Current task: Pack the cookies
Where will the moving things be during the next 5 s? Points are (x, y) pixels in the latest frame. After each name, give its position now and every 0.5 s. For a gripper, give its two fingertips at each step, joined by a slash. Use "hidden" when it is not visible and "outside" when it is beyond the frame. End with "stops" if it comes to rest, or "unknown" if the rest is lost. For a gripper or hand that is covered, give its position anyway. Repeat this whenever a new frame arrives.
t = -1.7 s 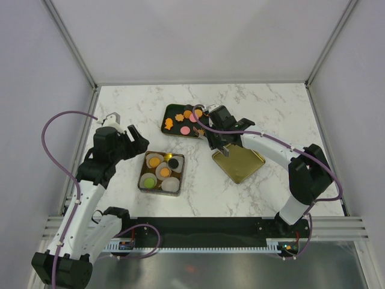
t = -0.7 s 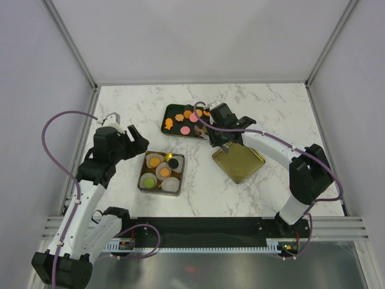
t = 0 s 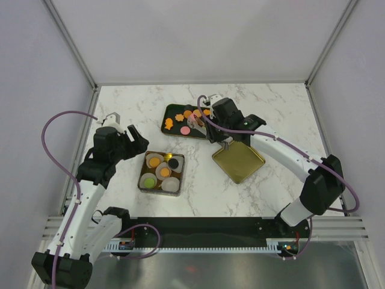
orange flower-shaped cookie: (195, 122) (172, 164) (169, 178) (171, 180) (170, 185) stops
metal tongs: (208, 132) (193, 171) (191, 184) (191, 185) (191, 185) (241, 118) (265, 112) (273, 121) stops
robot's left gripper: (132, 147)/(147, 141) (131, 147)/(147, 141) (131, 147)/(147, 141) (131, 147)/(146, 141) (131, 147)/(146, 141) (132, 147)/(147, 141) (134, 147)/(149, 142) (139, 149)/(154, 144) (140, 149)/(157, 144) (171, 141)/(189, 143) (199, 156)/(214, 158)
robot's right gripper: (208, 137)/(214, 134) (190, 179)/(195, 174) (194, 188)/(199, 182) (193, 190)/(199, 183) (193, 190)/(200, 183) (235, 123)/(244, 122) (263, 115)/(272, 118) (267, 123)/(280, 127) (267, 122)/(284, 128) (244, 132)/(262, 136) (246, 140)/(264, 145)

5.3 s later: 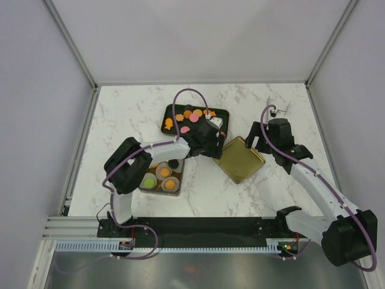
Santa tin lid with gold inside: (238, 160) (238, 160) (241, 161) (236, 165) (225, 154) (217, 144) (217, 140) (216, 138) (214, 128) (211, 120) (210, 119)
robot's left gripper: (208, 150)/(221, 154) (215, 147)/(224, 152) (223, 152)/(223, 152) (218, 162)/(218, 162) (204, 148)/(204, 148) (194, 146)/(194, 146) (194, 144)/(194, 144) (195, 143)/(196, 143) (193, 132)/(210, 142) (199, 134)/(213, 149) (203, 126)/(213, 140)
robot's right gripper: (246, 140)/(265, 145) (248, 140)/(266, 144) (250, 135)/(269, 140) (251, 127)/(270, 131) (239, 132)/(257, 135) (231, 135)/(246, 138) (223, 128)/(234, 133) (225, 128)/(226, 129) (221, 122)/(223, 123) (219, 110)/(220, 111) (218, 111)/(220, 112)

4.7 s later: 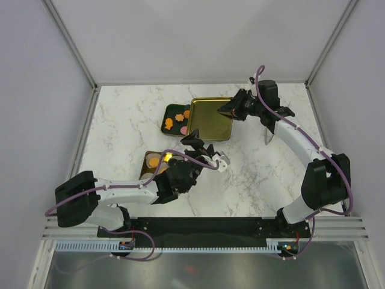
Santa tin lid with gold inside: (210, 119) (209, 119) (208, 118) (206, 113) (196, 119) (187, 133) (189, 136) (188, 138) (187, 139) (189, 140) (192, 140)
robot's left gripper: (199, 129)/(212, 144) (205, 126)/(213, 138) (210, 126)/(212, 128) (214, 122)/(215, 123) (190, 119)/(192, 120) (183, 129)/(183, 129) (182, 132)/(182, 131) (181, 132)/(181, 131) (180, 135)/(180, 130) (157, 140)/(161, 129) (130, 162)/(140, 147)
robot's right gripper: (219, 110)/(220, 112) (218, 111)/(220, 112) (216, 111)/(218, 112) (216, 107)/(228, 114) (229, 99)/(243, 102) (210, 115)/(218, 113) (197, 128)/(201, 127) (197, 137)/(197, 138) (196, 138)/(196, 139) (195, 136)/(195, 137) (199, 136)/(199, 137)

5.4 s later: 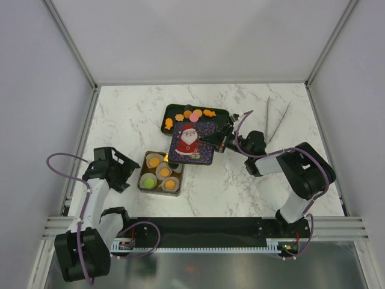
orange flower-shaped cookie: (170, 184) (185, 187) (195, 187) (197, 187) hidden hidden hidden (196, 187) (196, 187) hidden hidden
Santa tin lid with gold inside: (193, 143) (194, 145) (196, 149) (197, 151) (191, 162) (187, 171) (186, 172) (186, 169) (182, 167) (183, 171) (185, 173)
square cookie tin with paper cups: (162, 173) (176, 175) (186, 176) stops
robot's left gripper: (128, 184)/(138, 167) (144, 191)/(153, 175) (155, 191)/(164, 175) (141, 174)/(149, 156) (151, 156)/(160, 145) (167, 166)/(178, 161) (164, 164)/(177, 159) (161, 160)/(175, 155) (157, 162)/(172, 157) (157, 168)/(172, 162) (161, 170)/(175, 164)
robot's right gripper: (199, 139)/(199, 140) (200, 140)/(200, 141) (203, 145)/(203, 146) (204, 147)/(204, 148) (192, 162)/(192, 162) (192, 167)/(193, 168) (192, 168)/(193, 169) (192, 165)/(192, 166) (187, 162)/(188, 163) (188, 168)/(188, 169) (190, 169)/(191, 170)

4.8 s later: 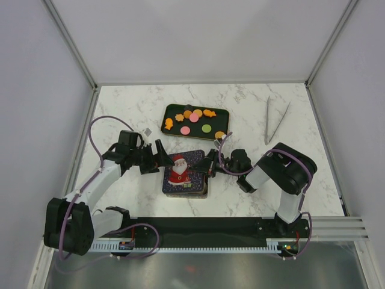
Santa tin lid with gold inside: (184, 172) (186, 173) (189, 174) (189, 173) (188, 173) (188, 175) (189, 175) (191, 175) stops
robot's left gripper: (159, 170)/(173, 164) (162, 172)/(176, 167) (164, 174)/(178, 169) (164, 174)/(178, 169) (166, 176)/(181, 172) (168, 177)/(183, 173) (171, 173)/(186, 169) (173, 173)/(188, 171) (174, 174)/(191, 172) (175, 174)/(192, 174) (175, 175)/(192, 175)
robot's right gripper: (189, 169)/(189, 170) (192, 169)/(193, 170) (197, 170)/(198, 172) (199, 163)/(200, 164) (207, 163)/(209, 164) (214, 165)/(216, 167) (210, 166)/(219, 168) (207, 173)/(219, 174) (206, 172)/(217, 173) stops

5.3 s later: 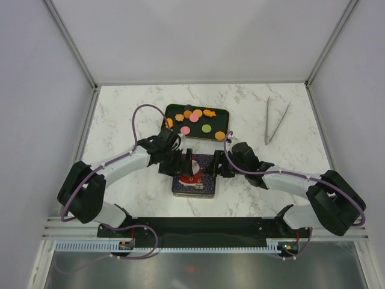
Santa tin lid with gold inside: (194, 175) (194, 175) (193, 173) (188, 170) (195, 169) (202, 170) (205, 170) (205, 169) (206, 169) (203, 168) (199, 167)
square cookie tin with paper cups: (194, 177) (194, 177) (193, 176) (189, 172) (195, 171) (202, 172) (205, 172) (205, 172) (206, 172) (203, 171) (199, 170)
robot's left gripper: (175, 175)/(192, 176) (175, 174)/(193, 176) (174, 174)/(192, 176) (169, 176)/(189, 175) (174, 174)/(193, 174) (181, 174)/(199, 174) (184, 174)/(202, 174) (185, 173)/(203, 173) (187, 173)/(205, 173) (186, 173)/(204, 173) (180, 170)/(200, 170)
robot's right gripper: (204, 171)/(215, 172) (205, 171)/(215, 171) (204, 170)/(213, 170) (197, 163)/(205, 163) (198, 163)/(211, 161) (206, 165)/(219, 165) (211, 169)/(224, 169) (217, 179)/(229, 180) (218, 181)/(227, 183) (217, 181)/(225, 183) (209, 179)/(217, 181)

